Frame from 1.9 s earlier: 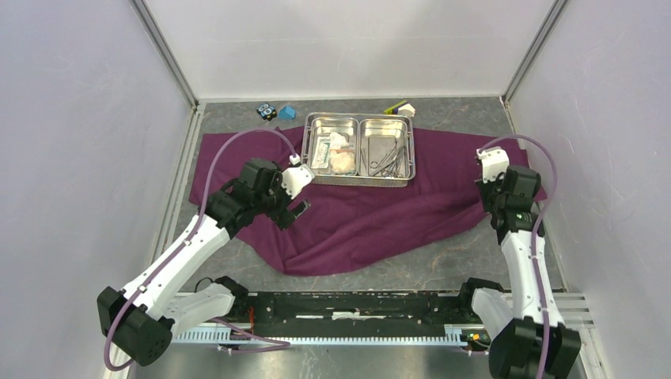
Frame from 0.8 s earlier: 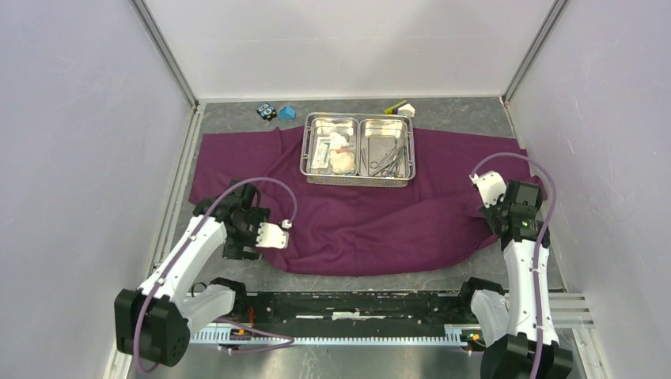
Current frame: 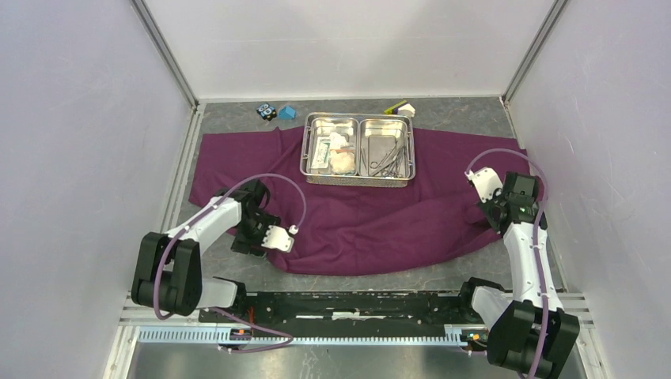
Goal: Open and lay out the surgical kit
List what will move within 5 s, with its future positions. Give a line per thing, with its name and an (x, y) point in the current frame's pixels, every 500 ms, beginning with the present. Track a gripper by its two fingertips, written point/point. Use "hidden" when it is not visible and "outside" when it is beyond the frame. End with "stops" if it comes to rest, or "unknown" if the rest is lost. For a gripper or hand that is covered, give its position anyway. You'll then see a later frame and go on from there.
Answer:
purple cloth drape: (360, 198) (360, 198) (360, 198) (358, 198) (357, 199) (356, 200) (356, 199) (358, 203) (360, 212) stops
robot's left gripper: (255, 231)/(247, 253) (248, 238)/(244, 246) (243, 244)/(243, 244) (234, 241)/(234, 241) (214, 251)/(214, 251) (210, 251)/(210, 251) (210, 248)/(210, 248) (209, 250)/(209, 250) (222, 237)/(203, 261) (244, 171)/(241, 202) (260, 151)/(279, 164)
robot's right gripper: (498, 220)/(498, 220) (498, 219)/(498, 219) (500, 217)/(500, 217) (504, 211)/(504, 211) (521, 217)/(521, 217) (527, 230)/(527, 230) (535, 241)/(535, 241) (544, 246)/(544, 245) (518, 249)/(543, 227) (479, 186)/(503, 171) (429, 161)/(446, 153)

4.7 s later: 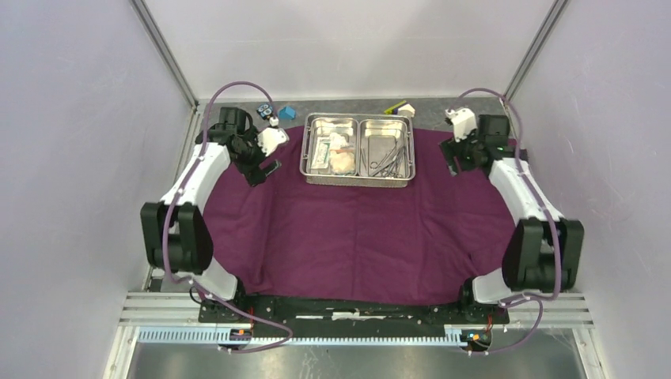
robot's left gripper: (249, 158)/(264, 180) (266, 150)/(286, 157) (270, 151)/(289, 155) (278, 158)/(284, 159) (282, 159)/(282, 159) (281, 158)/(281, 158) (280, 155)/(280, 155) (279, 156)/(279, 156) (278, 156)/(278, 156) (278, 155)/(278, 155) (267, 154)/(277, 155)
robot's right gripper: (449, 165)/(469, 155) (417, 154)/(433, 147) (413, 152)/(427, 147) (418, 149)/(418, 149) (417, 143)/(417, 143) (417, 138)/(417, 138) (417, 138)/(417, 138) (416, 135)/(416, 135) (416, 135)/(416, 135) (416, 135)/(416, 135) (416, 137)/(422, 133)

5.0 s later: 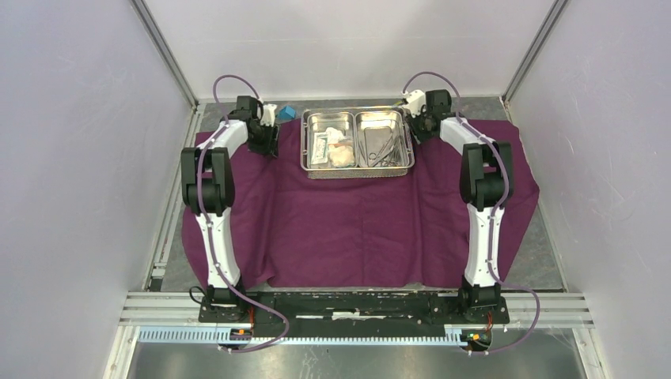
robot's left gripper: (265, 153)/(277, 155) (232, 138)/(256, 141) (219, 148)/(243, 154) (204, 143)/(228, 153) (199, 132)/(221, 144) (195, 135)/(220, 147) (172, 207)/(199, 216) (170, 269)/(192, 265) (172, 277)/(195, 274) (177, 277)/(189, 275) (167, 265)/(167, 265)
robot's right gripper: (417, 138)/(424, 134) (451, 141)/(471, 134) (464, 151)/(484, 144) (478, 151)/(498, 144) (479, 148)/(499, 140) (479, 152)/(500, 142) (466, 171)/(487, 159) (456, 190)/(475, 178) (454, 195)/(473, 183) (455, 199)/(474, 187) (455, 201)/(473, 189)

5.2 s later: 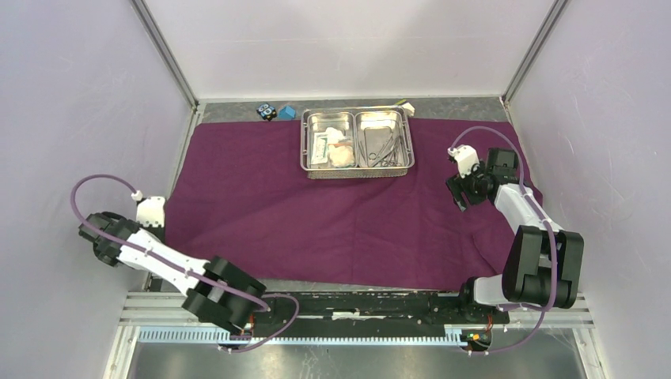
robot's left gripper: (159, 254)/(161, 254) (157, 254)/(181, 257) (182, 225)/(209, 232) (206, 202)/(232, 210) (210, 201)/(237, 209) (209, 201)/(236, 209) (207, 197)/(235, 206) (207, 189)/(234, 199) stops
robot's right gripper: (455, 201)/(473, 188) (455, 201)/(474, 188) (476, 206)/(499, 192) (483, 258)/(502, 239) (495, 267)/(508, 251) (504, 261)/(505, 259) (520, 261)/(520, 261) (535, 269)/(540, 268) (524, 279)/(540, 272) (498, 266)/(509, 259) (490, 258)/(499, 252)

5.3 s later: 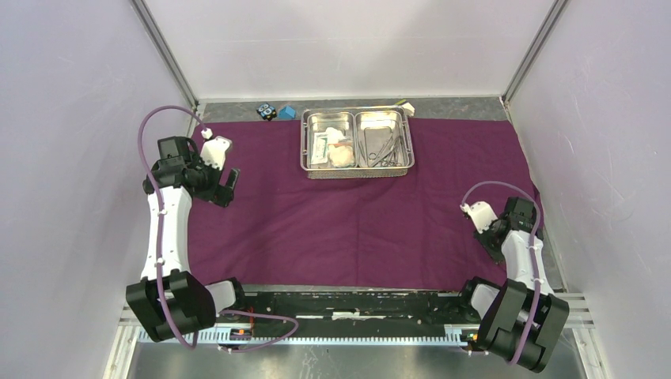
robot's left gripper: (205, 186)/(232, 197) (205, 186)/(232, 197) (209, 190)/(236, 201) (209, 188)/(235, 200) (206, 200)/(233, 210) (188, 221)/(215, 225) (179, 235)/(206, 238) (175, 235)/(202, 240) (156, 242)/(184, 248) (196, 173)/(221, 179) (215, 148)/(238, 144)
robot's right gripper: (492, 256)/(496, 254) (514, 253)/(514, 253) (559, 259)/(559, 259) (568, 282)/(579, 277) (530, 250)/(552, 238) (469, 231)/(487, 216) (460, 242)/(475, 224) (461, 245)/(476, 226) (480, 255)/(494, 234) (461, 181)/(481, 167) (457, 148)/(477, 141)

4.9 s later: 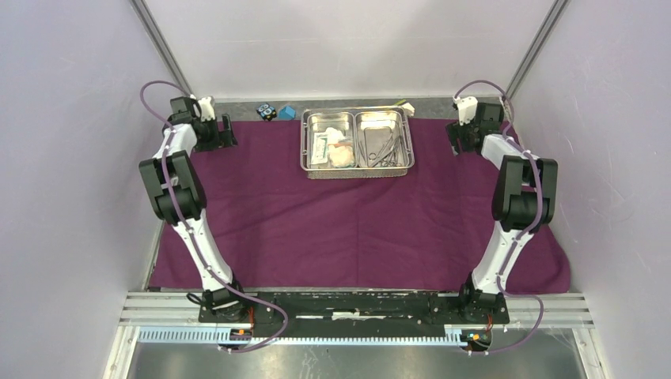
robot's left gripper: (214, 148)/(237, 144) (205, 154)/(229, 153) (196, 150)/(221, 151) (179, 153)/(205, 154) (200, 171)/(226, 173) (209, 215)/(234, 221) (200, 223)/(226, 230) (226, 205)/(249, 220) (278, 217)/(289, 240) (290, 223)/(295, 249) (273, 165)/(291, 181)
robot's right gripper: (456, 147)/(477, 139) (463, 153)/(484, 145) (471, 153)/(492, 144) (481, 156)/(502, 147) (460, 186)/(480, 173) (464, 229)/(481, 212) (478, 243)/(493, 224) (432, 223)/(441, 201) (397, 253)/(396, 230) (399, 256)/(394, 234) (406, 271)/(397, 250)

